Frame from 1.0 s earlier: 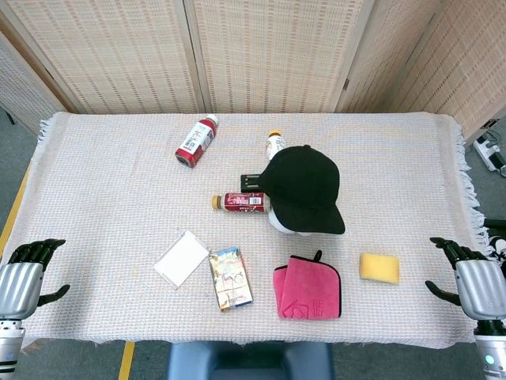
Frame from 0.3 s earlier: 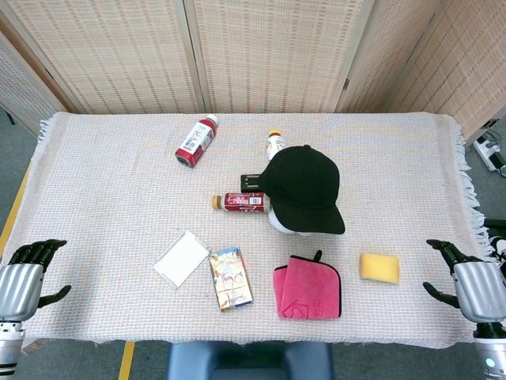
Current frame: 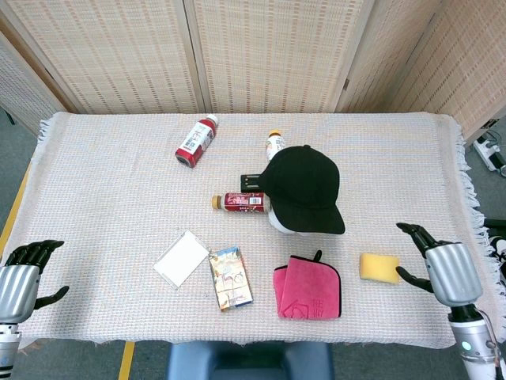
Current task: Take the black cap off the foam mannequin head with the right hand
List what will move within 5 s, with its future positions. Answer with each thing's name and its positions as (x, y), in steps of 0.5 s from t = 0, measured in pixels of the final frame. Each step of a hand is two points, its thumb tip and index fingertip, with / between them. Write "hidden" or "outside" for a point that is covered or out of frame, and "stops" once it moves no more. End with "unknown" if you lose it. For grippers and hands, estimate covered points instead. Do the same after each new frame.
black baseball cap: (303, 189) (303, 189) (301, 188) (301, 169) (308, 153) (327, 152) (361, 168) (367, 195) (364, 210) (363, 217) (363, 217)
left robot hand: (68, 287)/(63, 242) (62, 291)/(58, 246) (62, 292)/(59, 249) (66, 293)/(63, 250) (69, 295)/(68, 252) (71, 296)/(71, 253) (75, 297)/(75, 254) (77, 299)/(77, 256) (76, 300)/(77, 256) (74, 297)/(73, 253) (71, 294)/(68, 249)
right robot hand: (397, 268)/(397, 224) (336, 249)/(334, 210) (319, 230)/(321, 207) (325, 197)/(332, 177) (331, 170)/(336, 151) (343, 164)/(346, 137) (373, 178)/(371, 153) (379, 212)/(373, 188) (374, 238)/(368, 201) (392, 260)/(391, 211) (421, 267)/(425, 230)

